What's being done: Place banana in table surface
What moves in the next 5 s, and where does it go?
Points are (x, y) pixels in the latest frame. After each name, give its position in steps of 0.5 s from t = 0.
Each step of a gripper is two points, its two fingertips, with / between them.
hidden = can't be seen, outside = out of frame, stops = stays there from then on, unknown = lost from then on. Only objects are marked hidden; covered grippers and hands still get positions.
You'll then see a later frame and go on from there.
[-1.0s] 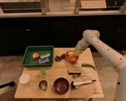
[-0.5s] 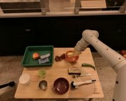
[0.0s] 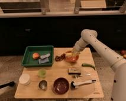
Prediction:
yellow banana: (72, 54) (70, 55) (68, 56) (68, 57) (67, 58) (66, 59) (66, 60) (66, 61) (66, 61) (67, 61) (67, 62)
robot's right gripper: (73, 56)/(73, 55) (70, 57)/(70, 56) (69, 57)/(68, 56) (68, 59)/(68, 58) (67, 60)/(67, 59) (66, 61)/(65, 60) (65, 62)/(65, 61) (66, 64)/(64, 60) (67, 65)/(64, 59) (67, 65)/(65, 61) (67, 65)/(65, 60)

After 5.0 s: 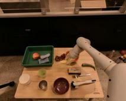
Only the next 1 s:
yellow banana: (67, 62) (67, 64) (69, 66)

